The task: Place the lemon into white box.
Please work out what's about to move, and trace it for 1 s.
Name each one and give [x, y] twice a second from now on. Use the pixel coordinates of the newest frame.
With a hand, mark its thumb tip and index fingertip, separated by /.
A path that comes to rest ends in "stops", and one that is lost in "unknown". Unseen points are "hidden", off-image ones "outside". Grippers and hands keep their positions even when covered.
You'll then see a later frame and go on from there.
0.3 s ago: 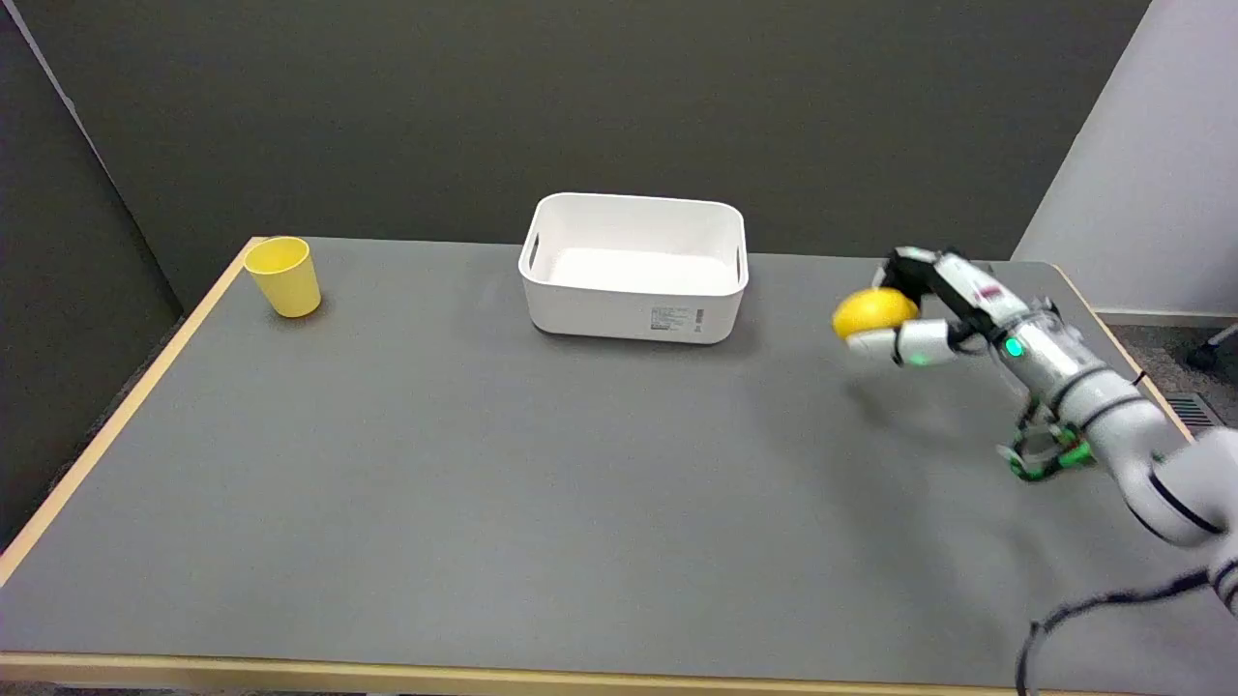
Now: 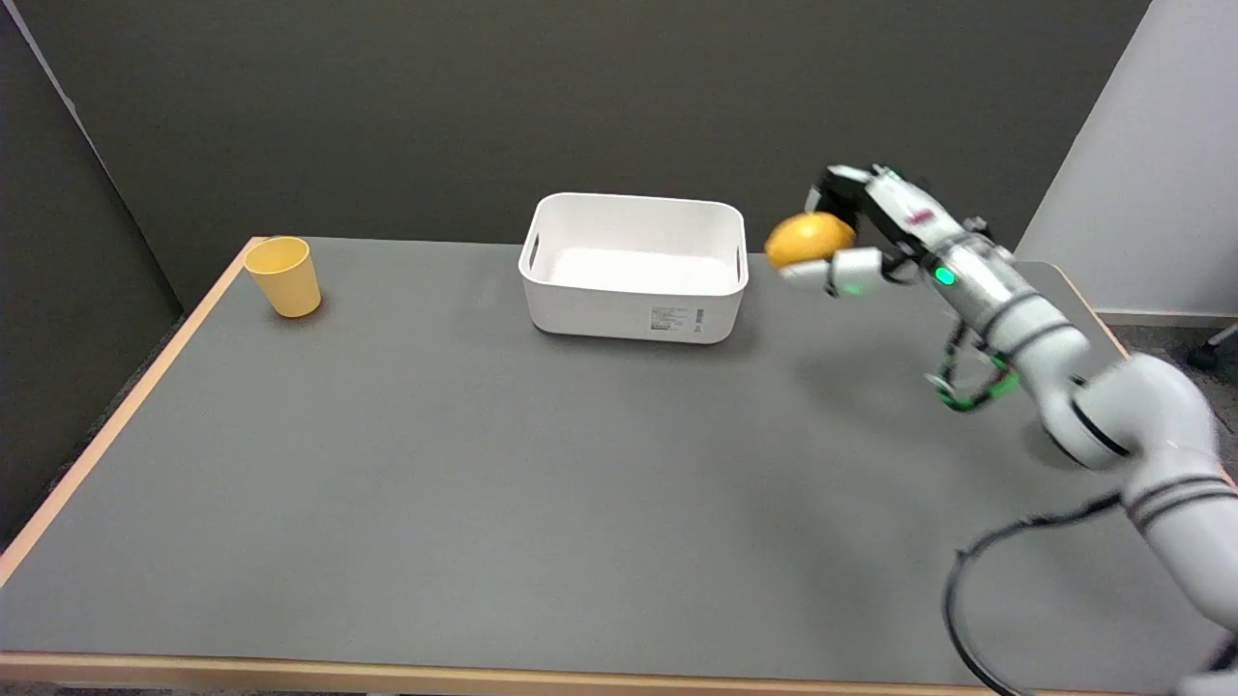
yellow lemon: [811, 242] [706, 211] [642, 265]
white robot hand: [783, 273]/[811, 205] [681, 240]/[706, 180] [642, 246]/[656, 157]

